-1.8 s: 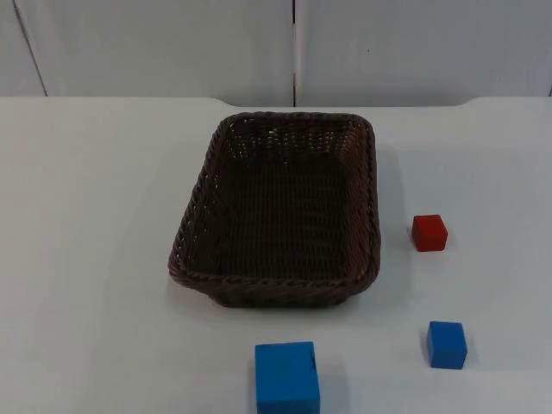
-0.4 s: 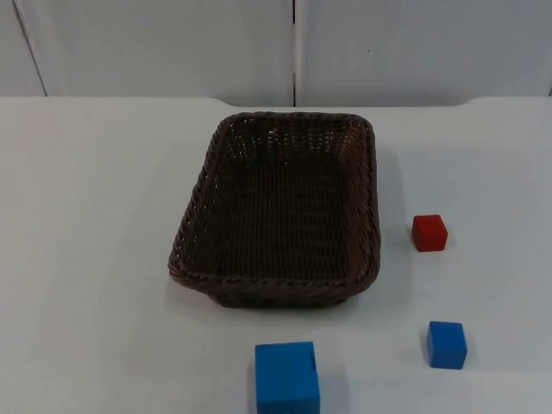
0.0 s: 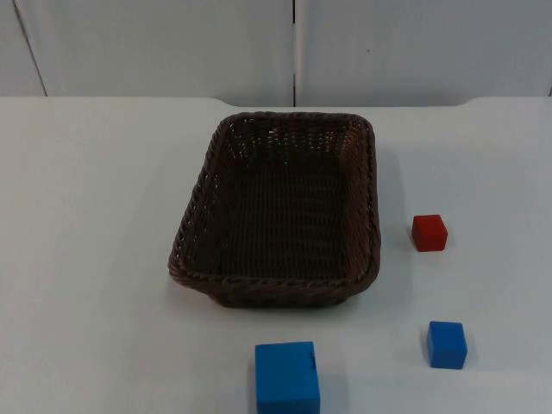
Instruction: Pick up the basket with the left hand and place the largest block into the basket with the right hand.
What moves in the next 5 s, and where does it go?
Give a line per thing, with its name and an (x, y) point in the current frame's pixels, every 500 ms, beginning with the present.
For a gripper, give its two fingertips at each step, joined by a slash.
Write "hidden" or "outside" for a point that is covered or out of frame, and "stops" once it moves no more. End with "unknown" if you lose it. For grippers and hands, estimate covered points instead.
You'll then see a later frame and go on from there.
dark brown wicker basket: (279, 210) (279, 210) (279, 210) (279, 210) (279, 210) (279, 210) (279, 210) (279, 210) (279, 210) (283, 216) (261, 145)
left gripper: outside outside outside outside (14, 70)/(99, 62) (87, 110)/(171, 103) (139, 157)/(220, 149) (178, 189)/(254, 181) (197, 201)/(249, 198) (217, 199)/(237, 200) (191, 128)/(206, 131)

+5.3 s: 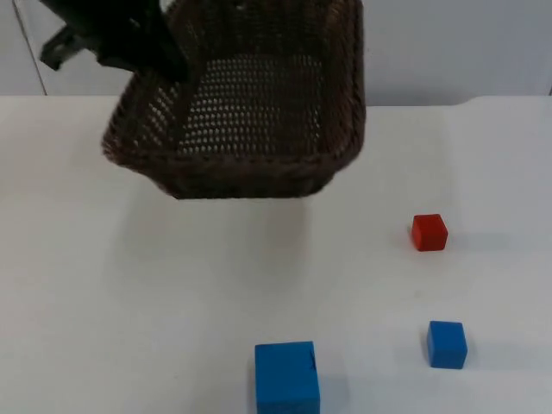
dark brown wicker basket: (244, 91) (162, 91) (120, 108) (117, 114) stops
left gripper: (168, 76)/(185, 78) (75, 73)/(93, 73) (28, 86)/(48, 84) stops
right gripper: outside outside outside outside outside outside (436, 332)/(481, 223) (354, 367)/(393, 260) (351, 393)/(392, 293) (349, 412)/(387, 326) (294, 412)/(328, 296)

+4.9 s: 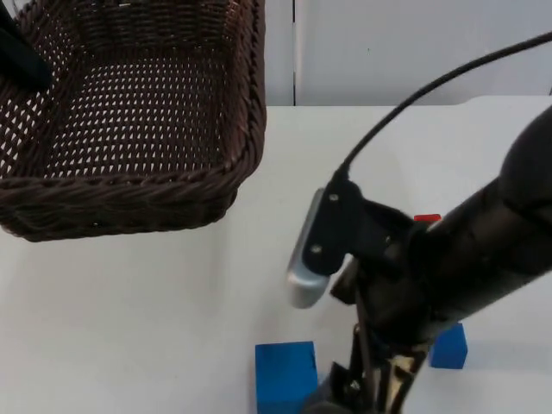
large blue cube: (287, 381) (287, 381) (287, 381) (304, 370) (320, 359) (336, 348) (398, 272) (418, 123) (419, 0) (327, 1) (213, 2)
right gripper: (297, 412)/(332, 293) (283, 412)/(311, 306) (269, 412)/(291, 319) (283, 403)/(306, 312) (296, 392)/(322, 305) (310, 380)/(338, 298) (367, 297)/(403, 227) (381, 144)/(429, 88) (389, 4)/(427, 0) (294, 6)/(333, 0) (210, 10)/(248, 0)

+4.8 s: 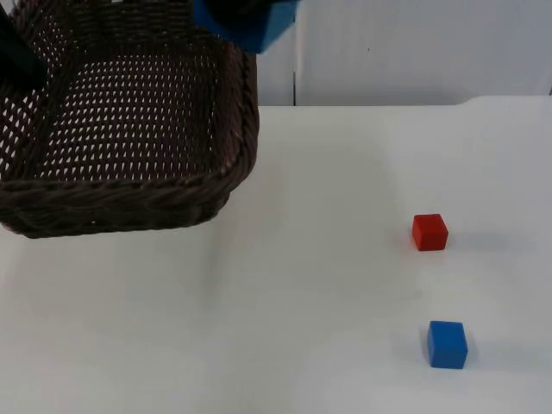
dark brown wicker basket: (109, 109) (108, 110) (106, 112) (105, 111) (103, 114) (99, 117) (98, 118) (120, 134) (156, 169) (186, 218) (194, 237)
large blue cube: (245, 3) (164, 0) (146, 11) (147, 39) (151, 57) (149, 65) (147, 66) (164, 87) (194, 127) (223, 179) (230, 198)
left gripper: (22, 85)/(42, 84) (22, 86)/(42, 85) (21, 88)/(41, 86) (21, 87)/(41, 85) (19, 89)/(39, 87) (16, 92)/(36, 90) (15, 92)/(35, 91) (41, 115)/(60, 114) (83, 154)/(101, 154) (120, 201)/(137, 202) (126, 221)/(149, 219)
right gripper: (210, 10)/(248, 0) outside (109, 19)/(147, 0) (114, 55)/(150, 0) (110, 43)/(156, 0) outside outside outside outside outside outside

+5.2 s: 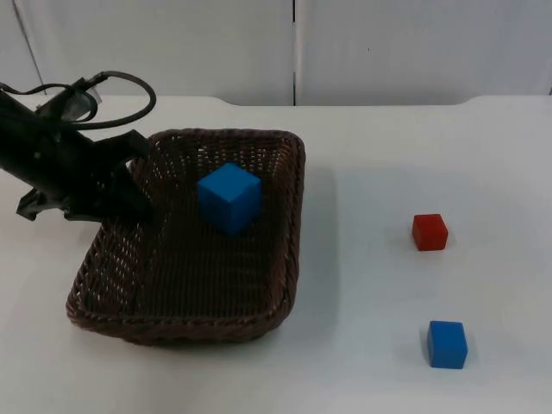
left gripper: (124, 222)/(151, 219) (83, 166)/(148, 146) (19, 57)/(105, 30) outside outside outside outside outside outside outside outside

